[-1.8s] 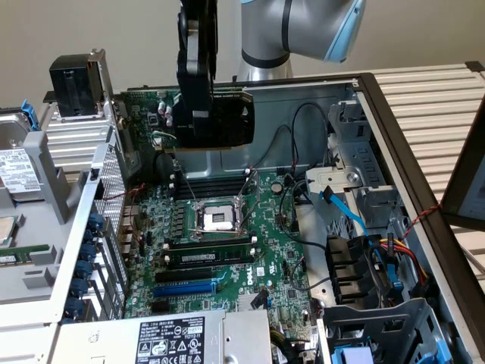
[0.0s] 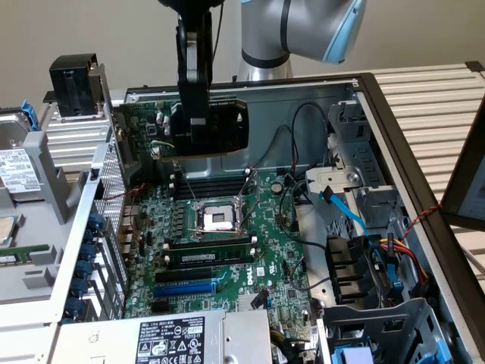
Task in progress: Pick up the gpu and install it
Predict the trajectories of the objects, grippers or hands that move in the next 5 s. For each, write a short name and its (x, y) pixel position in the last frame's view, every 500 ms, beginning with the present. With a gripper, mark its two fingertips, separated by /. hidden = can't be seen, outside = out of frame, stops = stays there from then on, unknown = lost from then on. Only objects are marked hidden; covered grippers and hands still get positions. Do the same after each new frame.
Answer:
green graphics card with black cooler: (178, 130) (179, 140) (179, 149) (180, 158) (180, 170) (181, 181) (182, 191) (182, 201) (182, 210) (183, 218) (183, 226)
gripper: (215, 138)/(213, 147) (216, 146)/(214, 155) (216, 154)/(215, 164) (214, 165)/(213, 175) (213, 177)/(211, 188) (214, 187)/(212, 198) (214, 198)/(212, 209) (214, 208)/(213, 219) (215, 217)/(213, 228) (215, 226)/(213, 237) (215, 234)/(213, 245)

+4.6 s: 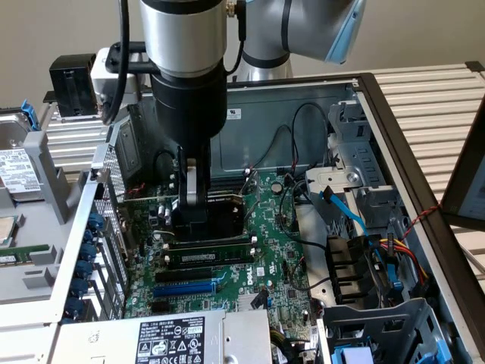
green graphics card with black cooler: (183, 220) (183, 227) (182, 234) (181, 238) stops
gripper: (215, 227)/(213, 239) (215, 236)/(213, 247) (215, 243)/(214, 254) (214, 248)/(212, 260) stops

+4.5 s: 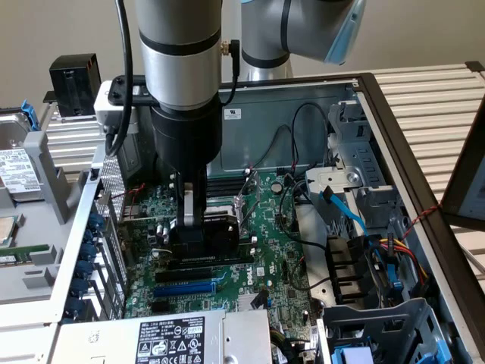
green graphics card with black cooler: (179, 237) (179, 238) (179, 240) (178, 243) (177, 247) (176, 250) (176, 253) (175, 254) (174, 256) stops
gripper: (212, 248)/(210, 259) (212, 249)/(210, 260) (212, 252)/(210, 263) (210, 255)/(209, 267) (210, 258)/(208, 270) (209, 261)/(207, 273) (208, 263)/(206, 275) (207, 265)/(206, 277) (208, 268)/(206, 280) (206, 269)/(204, 280) (204, 272)/(203, 283)

